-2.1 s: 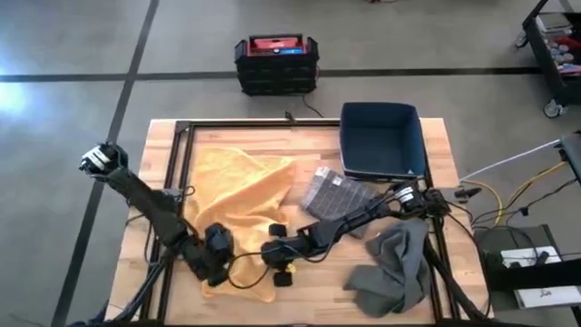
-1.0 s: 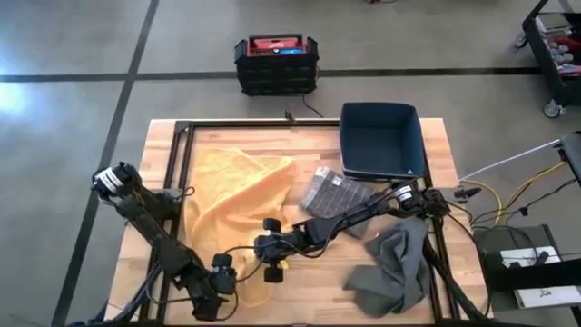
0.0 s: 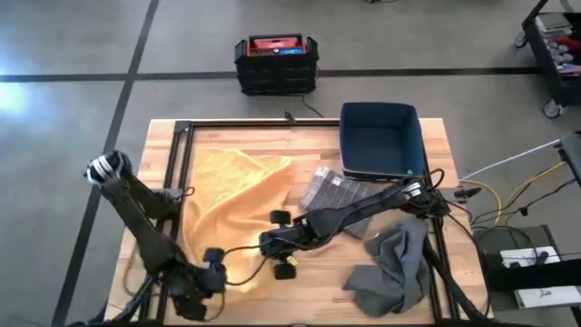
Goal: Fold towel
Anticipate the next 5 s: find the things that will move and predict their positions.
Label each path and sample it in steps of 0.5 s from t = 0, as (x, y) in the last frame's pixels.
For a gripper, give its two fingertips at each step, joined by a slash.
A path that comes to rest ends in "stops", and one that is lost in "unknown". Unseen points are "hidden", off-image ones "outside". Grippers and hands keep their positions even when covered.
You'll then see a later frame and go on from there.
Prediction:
orange towel: (237, 219) (238, 217) (239, 217) (244, 222) (248, 238) (250, 246) stops
left gripper: (223, 279)/(222, 282) (222, 266)/(221, 269) (220, 259)/(219, 261) (216, 265)/(215, 267) (216, 309)/(214, 313) (218, 298)/(214, 311) (230, 202)/(233, 209) (220, 161)/(222, 167) (218, 156)/(220, 159) (226, 171)/(229, 175) (236, 184)/(239, 189)
right gripper: (265, 243)/(267, 254) (267, 258)/(268, 269) (273, 269)/(273, 276) (291, 279)/(291, 282) (302, 300)/(303, 304) (293, 280)/(296, 290) (278, 246)/(277, 255) (282, 248)/(279, 257) (283, 240)/(281, 248) (279, 190)/(281, 196) (275, 148)/(280, 153)

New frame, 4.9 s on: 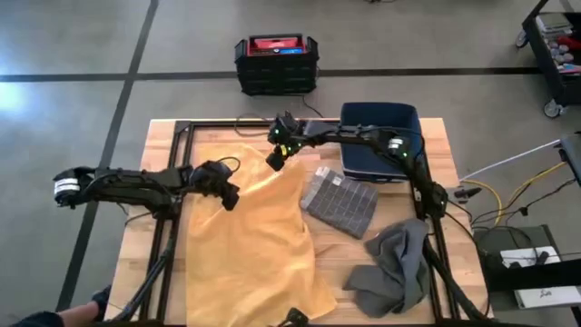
left gripper: (232, 183)/(235, 189) (244, 181)/(246, 184) (253, 160)/(255, 164) (271, 150)/(274, 155) (286, 141)/(290, 148) (285, 136)/(288, 142) (284, 131)/(287, 135) (282, 126)/(285, 129) (262, 183)/(262, 188) (241, 241)/(239, 246) (226, 290)/(222, 297)
right gripper: (276, 150)/(281, 155) (268, 131)/(273, 135) (275, 119)/(281, 124) (294, 103)/(300, 107) (310, 101)/(315, 105) (310, 103)/(315, 108) (310, 106)/(316, 110) (310, 108)/(316, 113) (307, 175)/(313, 182) (304, 242)/(309, 250) (312, 291)/(317, 301)

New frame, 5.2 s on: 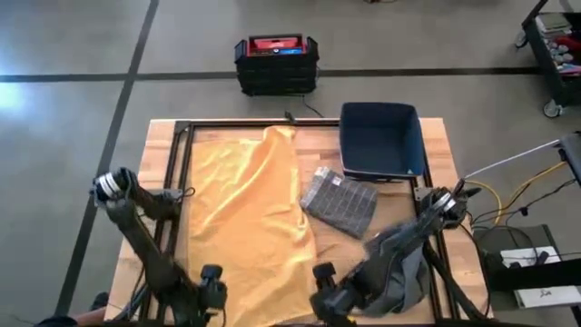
orange towel: (251, 238) (251, 238) (251, 238) (251, 238) (251, 238) (251, 237) (251, 234) (255, 244) (257, 256) (256, 261) (253, 254)

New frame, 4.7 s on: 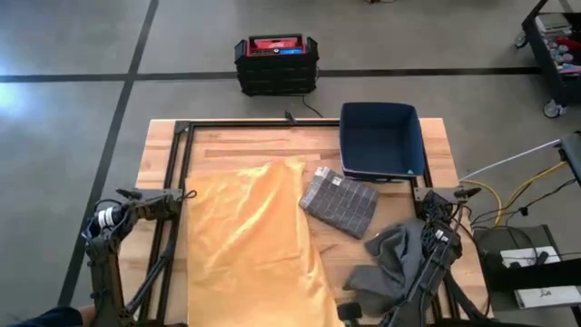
orange towel: (255, 263) (253, 249) (251, 238) (252, 227) (253, 223) (253, 220) (253, 217) stops
left gripper: outside outside (204, 252)/(206, 254) (195, 214)/(196, 217) (195, 196)/(197, 199) (195, 187)/(197, 190) (196, 179)/(198, 182) (194, 171)/(196, 174) (193, 170)/(200, 178) (201, 195)/(206, 206) (213, 234)/(210, 247)
right gripper: outside outside (284, 252)/(285, 254) (273, 197)/(274, 200) (273, 170)/(274, 173) (275, 163)/(275, 165) (276, 158)/(277, 161) (277, 155)/(278, 158) (275, 148)/(277, 155) (279, 163)/(282, 173) (290, 202)/(293, 213)

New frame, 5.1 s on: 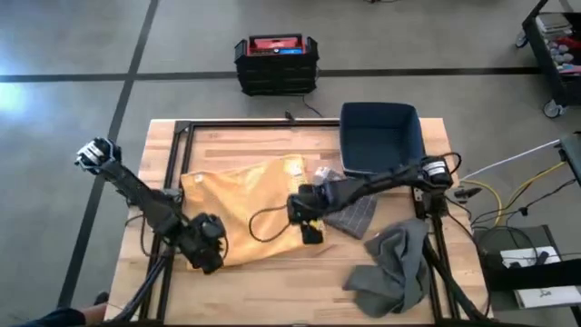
orange towel: (253, 213) (249, 225) (243, 247) (243, 247) (243, 247) (243, 247) (243, 247) (247, 247) (258, 246) (268, 245) (268, 245)
gray plaid towel: (339, 202) (340, 203) (341, 204) (350, 205) (359, 206) (364, 206) (368, 206) stops
left gripper: (215, 243)/(211, 255) (214, 259)/(212, 263) (200, 278)/(199, 282) (204, 285)/(204, 292) (209, 289)/(209, 299) (212, 284)/(213, 293) (215, 279)/(216, 287) (216, 276)/(217, 283) (213, 275)/(213, 280) stops
right gripper: (293, 215)/(297, 226) (307, 245)/(308, 249) (320, 264)/(322, 270) (327, 240)/(328, 245) (329, 222)/(330, 226) (317, 225)/(317, 231) (304, 229)/(305, 236) (300, 231)/(301, 238) (310, 231)/(310, 237) (319, 231)/(320, 235) (322, 239)/(323, 247)

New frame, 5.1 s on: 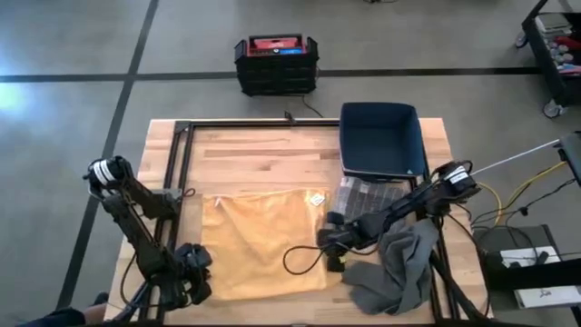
left gripper: (210, 272)/(210, 277) (211, 272)/(211, 276) (214, 271)/(214, 275) (208, 275)/(208, 280) (220, 255)/(221, 263) (215, 248)/(214, 257) (208, 253)/(207, 258) (216, 226)/(213, 234) (216, 213)/(214, 219) stops
right gripper: (323, 241)/(324, 249) (319, 248)/(320, 254) (332, 252)/(333, 256) (341, 253)/(342, 257) (306, 235)/(307, 243) (296, 204)/(296, 213) (305, 197)/(305, 201) (304, 213)/(305, 221) (305, 219)/(306, 227) (306, 197)/(306, 206) (307, 186)/(307, 193)

